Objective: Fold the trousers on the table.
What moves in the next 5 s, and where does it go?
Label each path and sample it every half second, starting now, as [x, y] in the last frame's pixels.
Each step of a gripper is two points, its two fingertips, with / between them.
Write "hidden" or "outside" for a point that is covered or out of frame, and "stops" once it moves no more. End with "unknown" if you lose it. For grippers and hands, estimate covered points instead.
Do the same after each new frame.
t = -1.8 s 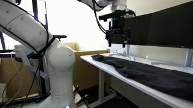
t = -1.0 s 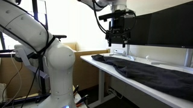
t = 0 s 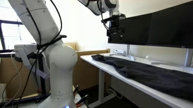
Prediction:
gripper: [120, 40]/[111, 41] [119, 40]/[112, 41] [120, 41]/[113, 42] [118, 43]/[112, 44] [106, 48]/[100, 49] [95, 52]/[91, 52] [95, 56]/[91, 55] [96, 57]/[93, 57] [97, 58]/[95, 58] [96, 58]/[95, 58] [96, 56]/[96, 56]

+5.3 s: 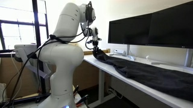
black trousers: [146, 74] [146, 74] [146, 73] [145, 72] [146, 72] [146, 73] [146, 72] [147, 72] [149, 71] [151, 71] [155, 72]
gripper: [96, 55]/[96, 55] [97, 53]/[97, 53] [100, 48]/[99, 48] [104, 44]/[103, 44] [103, 44]/[103, 45] [105, 46]/[105, 47] [113, 42]/[113, 43] [121, 39]/[121, 39] [133, 38]/[133, 38] [146, 38]/[145, 38] [160, 39]/[160, 39]

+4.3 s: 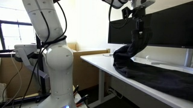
black trousers: [150, 71] [154, 72] [157, 72] [160, 73] [161, 74] [162, 75] [162, 75] [162, 76] [162, 77] [161, 78] [161, 79]
gripper: [141, 38]/[141, 38] [156, 38]/[155, 38] [167, 44]/[167, 44] [186, 52]/[185, 52] outside outside outside outside outside outside outside

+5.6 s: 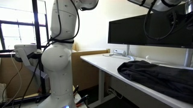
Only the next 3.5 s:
gripper: outside [178, 40]/[175, 42] [142, 39]/[139, 40] [125, 42]/[122, 43] [121, 41]/[116, 42] [119, 39]/[115, 40] stops

